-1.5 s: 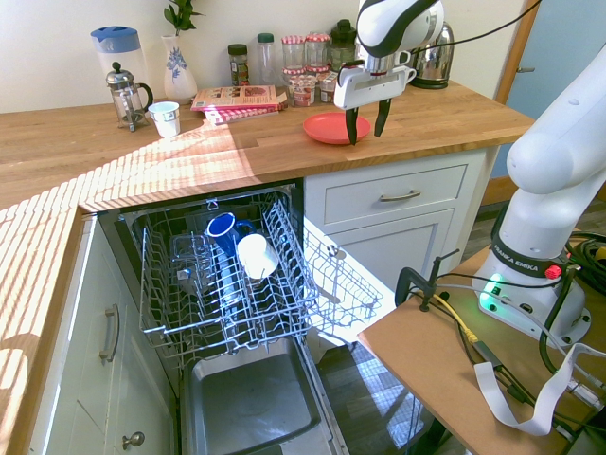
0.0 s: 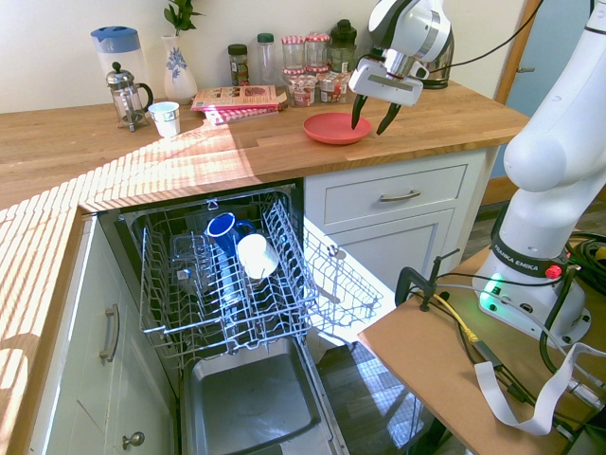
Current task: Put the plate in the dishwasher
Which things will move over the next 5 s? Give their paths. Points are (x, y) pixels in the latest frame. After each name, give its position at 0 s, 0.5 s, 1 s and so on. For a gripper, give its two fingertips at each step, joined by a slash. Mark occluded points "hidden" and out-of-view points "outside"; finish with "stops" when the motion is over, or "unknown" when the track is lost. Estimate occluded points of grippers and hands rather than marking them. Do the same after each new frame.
red plate: (337, 128) (335, 128) (334, 129) (329, 130) (307, 111) (252, 125) (227, 231) (203, 269) (217, 283) (212, 292) (207, 301)
robot gripper: (353, 129)/(378, 134) (354, 130)/(373, 132) (355, 130)/(369, 130) (354, 130)/(362, 128) (334, 100)/(338, 99) (274, 97)/(278, 95) (227, 194)/(232, 193) (197, 254)/(202, 254) (197, 281)/(202, 282) (192, 282)/(197, 290) (187, 284)/(192, 298)

